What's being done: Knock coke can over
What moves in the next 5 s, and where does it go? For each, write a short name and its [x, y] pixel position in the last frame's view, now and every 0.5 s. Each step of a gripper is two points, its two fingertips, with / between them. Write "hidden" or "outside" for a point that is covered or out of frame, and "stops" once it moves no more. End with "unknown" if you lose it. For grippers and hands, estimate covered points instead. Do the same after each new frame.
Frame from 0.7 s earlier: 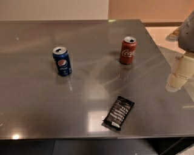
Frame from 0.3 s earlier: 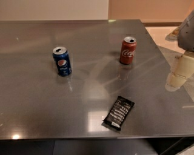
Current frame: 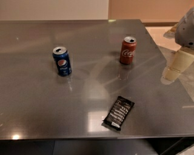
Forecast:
red Coca-Cola can: [128, 51] [128, 51] [128, 51] [128, 51] [128, 51] [128, 51] [128, 51] [129, 48] [130, 45] [133, 44] [131, 46]
robot gripper: [165, 81]/[166, 35] [160, 69]/[164, 29] [155, 60]/[162, 26] [141, 59]/[149, 30] [134, 58]/[142, 32] [129, 58]/[138, 35] [125, 57]/[132, 37] [126, 53]/[130, 38] [126, 49]/[128, 39] [129, 48]/[130, 38] [128, 50]/[129, 40]

